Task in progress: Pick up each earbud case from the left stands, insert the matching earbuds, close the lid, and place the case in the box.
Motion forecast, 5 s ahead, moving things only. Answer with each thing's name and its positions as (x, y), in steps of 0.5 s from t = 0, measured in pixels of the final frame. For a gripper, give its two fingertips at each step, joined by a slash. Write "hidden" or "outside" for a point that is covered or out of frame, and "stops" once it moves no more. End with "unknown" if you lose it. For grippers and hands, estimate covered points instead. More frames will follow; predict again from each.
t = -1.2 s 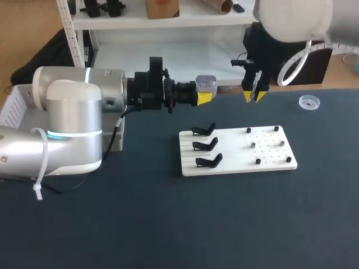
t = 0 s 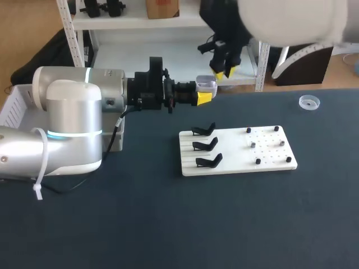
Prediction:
lavender earbud: (224, 78) (216, 81) (208, 83) (205, 83) stops
robot's right gripper: (219, 79)/(225, 76) (205, 79)/(211, 76) (201, 82)/(207, 80) (201, 82)/(207, 80) (202, 83)/(207, 81) (203, 85)/(208, 83) (202, 86)/(207, 84) (201, 86)/(207, 84) (200, 85)/(208, 82) (198, 78)/(207, 75) (209, 64)/(218, 62)

